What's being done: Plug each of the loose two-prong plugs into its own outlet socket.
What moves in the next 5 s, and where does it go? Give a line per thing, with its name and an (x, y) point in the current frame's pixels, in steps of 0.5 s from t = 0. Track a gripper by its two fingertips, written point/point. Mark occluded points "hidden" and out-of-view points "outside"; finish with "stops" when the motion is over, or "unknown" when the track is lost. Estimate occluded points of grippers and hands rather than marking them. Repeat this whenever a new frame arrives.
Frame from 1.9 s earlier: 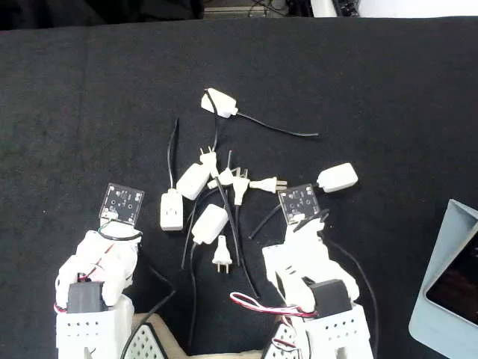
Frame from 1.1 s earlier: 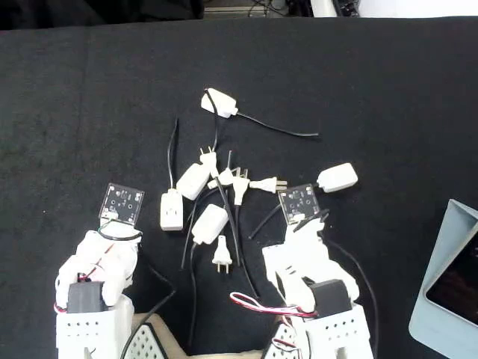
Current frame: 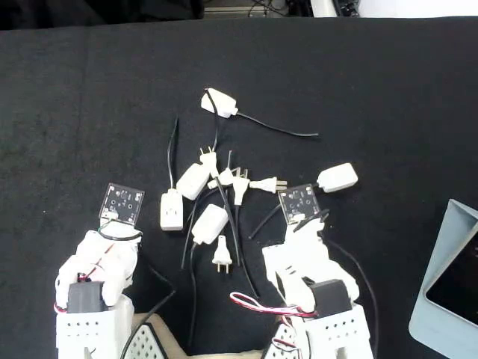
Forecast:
left gripper: (116, 248)/(124, 250) (116, 248)/(124, 250) (102, 231)/(110, 231) (87, 218)/(96, 215) (89, 223)/(98, 220) stops
right gripper: (288, 245)/(297, 242) (288, 245)/(297, 242) (288, 245)/(297, 242) (291, 237)/(299, 234) (279, 226)/(291, 222) (235, 229)/(254, 220) (213, 241)/(236, 232) (213, 246)/(234, 238) (215, 247)/(232, 242) (215, 246)/(226, 242) (230, 219)/(242, 215)

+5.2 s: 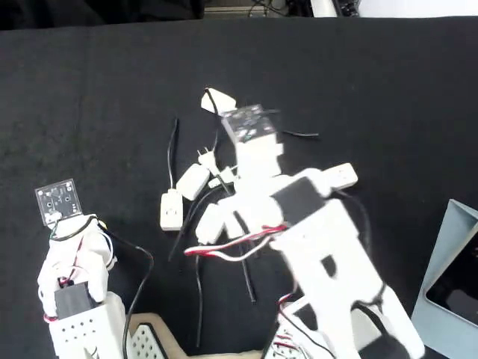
white two-prong plug with black cord: hidden hidden (308, 158) (300, 175) hidden (294, 242) (294, 244) (294, 246) (295, 249) (297, 254) (296, 253)
right gripper: (236, 208)/(248, 204) (289, 180)/(301, 178) (303, 164)/(316, 162) (293, 193)/(305, 191) (289, 226)/(301, 223) (287, 235)/(299, 232) (287, 238)/(299, 235) (287, 240)/(299, 237) (287, 242)/(300, 239) (288, 244)/(302, 241) (288, 246)/(305, 243)

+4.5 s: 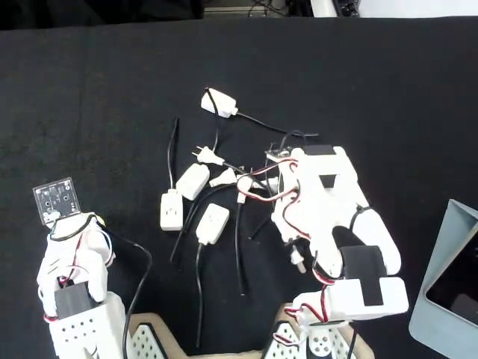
white two-prong plug with black cord: (297, 254) (296, 253) (296, 253) (296, 255) (292, 242) (276, 193) (237, 172) (218, 150) (260, 135) (272, 131) (273, 131)
white two-prong plug with black cord: (209, 156) (209, 156) (209, 156) (209, 156) (209, 156) (209, 156) (209, 156) (209, 156) (209, 156) (211, 155) (215, 147)
white outlet socket with black cord: (193, 181) (193, 181) (193, 181) (193, 181) (193, 181) (193, 181) (193, 181) (193, 181) (194, 181) (194, 180) (194, 168)
left gripper: (90, 222)/(99, 219) (90, 222)/(99, 219) (90, 222)/(99, 219) (90, 222)/(99, 219) (90, 222)/(99, 219) (90, 219)/(99, 216) (92, 206)/(103, 204) (112, 199)/(125, 199) (154, 174)/(173, 180) (177, 172)/(196, 182) (176, 164)/(196, 174)
right gripper: (288, 244)/(302, 241) (288, 246)/(305, 243) (288, 248)/(306, 245) (288, 251)/(304, 247) (286, 242)/(298, 239) (272, 201)/(284, 198) (234, 181)/(246, 177) (214, 158)/(226, 153) (255, 143)/(267, 140) (265, 139)/(278, 136) (266, 138)/(279, 136)

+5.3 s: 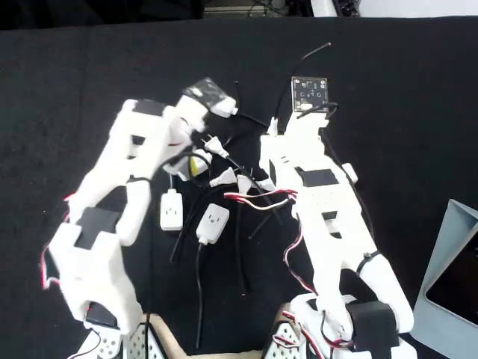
white two-prong plug with black cord: (273, 131) (228, 142) (187, 149) (179, 154) (180, 159) (181, 165) hidden hidden hidden hidden hidden
left gripper: (176, 161)/(194, 171) (109, 158)/(127, 160) (103, 184)/(116, 185) (102, 189)/(114, 190) stops
right gripper: (266, 138)/(279, 136) (223, 151)/(235, 147) (182, 158)/(194, 152) (175, 162)/(187, 156) (176, 166)/(187, 160) (177, 170)/(188, 163) (178, 172)/(189, 165) (177, 168)/(188, 162) (168, 147)/(179, 141) (173, 93)/(185, 87) (193, 87)/(205, 82)

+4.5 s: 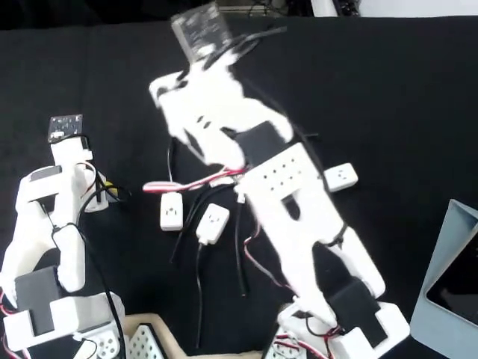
white two-prong plug with black cord: (225, 177) (225, 177) (225, 177) (225, 177) (225, 177) (225, 177) hidden hidden (218, 153) hidden hidden
white two-prong plug with black cord: (244, 185) (244, 185) (244, 185) (244, 185) (244, 185) (244, 185) hidden hidden (249, 194) stops
right gripper: (173, 93)/(185, 87) (193, 87)/(205, 82) (213, 81)/(226, 78) (232, 76)/(246, 73) (226, 120)/(236, 105) (226, 171)/(229, 152) (224, 185)/(224, 169) (224, 179)/(223, 167) (218, 159)/(220, 147) (252, 167)/(261, 161) (263, 200)/(274, 196)

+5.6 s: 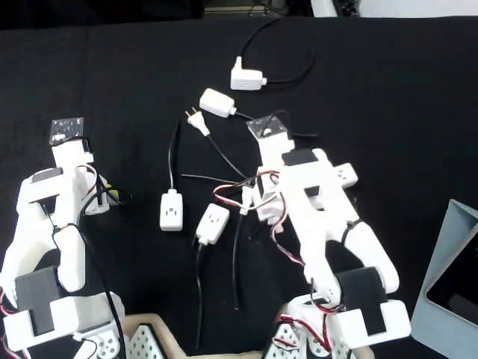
white two-prong plug with black cord: hidden hidden hidden hidden (193, 182) (194, 185) (199, 188) (219, 179) (248, 166) stops
left gripper: (103, 191)/(115, 192) (102, 189)/(114, 190) (102, 187)/(114, 187) (116, 170)/(136, 170) (134, 149)/(164, 149) (152, 155)/(186, 159) (152, 171)/(194, 176) (125, 170)/(167, 170) (152, 200)/(180, 207) (161, 211)/(190, 217) (166, 211)/(196, 217)
right gripper: (266, 212)/(278, 207) (267, 195)/(279, 191) (269, 179)/(281, 175) (234, 184)/(246, 178) (190, 194)/(202, 186) (191, 197)/(202, 189) (194, 199)/(205, 191) (214, 188)/(226, 182) (242, 174)/(255, 171) stops

